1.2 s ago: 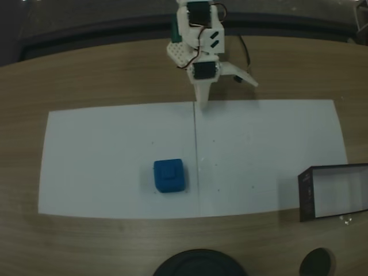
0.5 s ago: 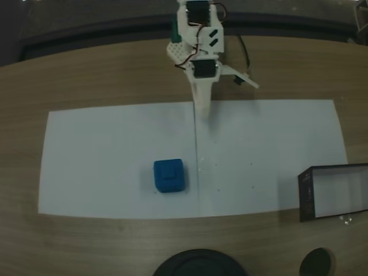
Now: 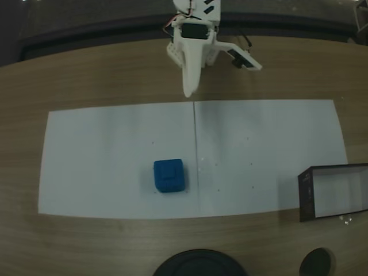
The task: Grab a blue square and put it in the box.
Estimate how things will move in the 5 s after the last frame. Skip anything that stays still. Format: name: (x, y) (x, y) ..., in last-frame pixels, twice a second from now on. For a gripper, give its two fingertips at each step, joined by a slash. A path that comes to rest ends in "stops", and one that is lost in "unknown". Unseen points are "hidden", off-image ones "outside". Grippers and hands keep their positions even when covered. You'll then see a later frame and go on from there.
blue cube: (169, 175) (169, 175) (170, 175) (203, 176) (289, 174) (363, 157) (345, 183) (336, 192) stops
white robot gripper: (187, 96)/(189, 94) (181, 158)/(182, 144) (173, 190)/(175, 163) (208, 187)/(204, 164) (299, 176)/(285, 160) (367, 155)/(353, 147) (366, 169)/(340, 158) (345, 146)/(328, 140) (289, 95)/(285, 93) (206, 39)/(204, 38) (196, 81)/(196, 78)

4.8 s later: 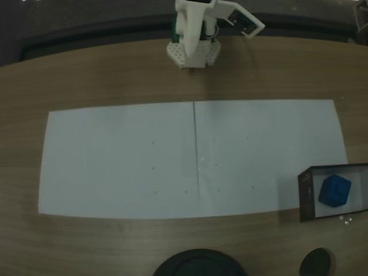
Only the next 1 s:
white robot gripper: (189, 56)/(190, 55) (206, 117)/(205, 114) (209, 109)/(208, 106)

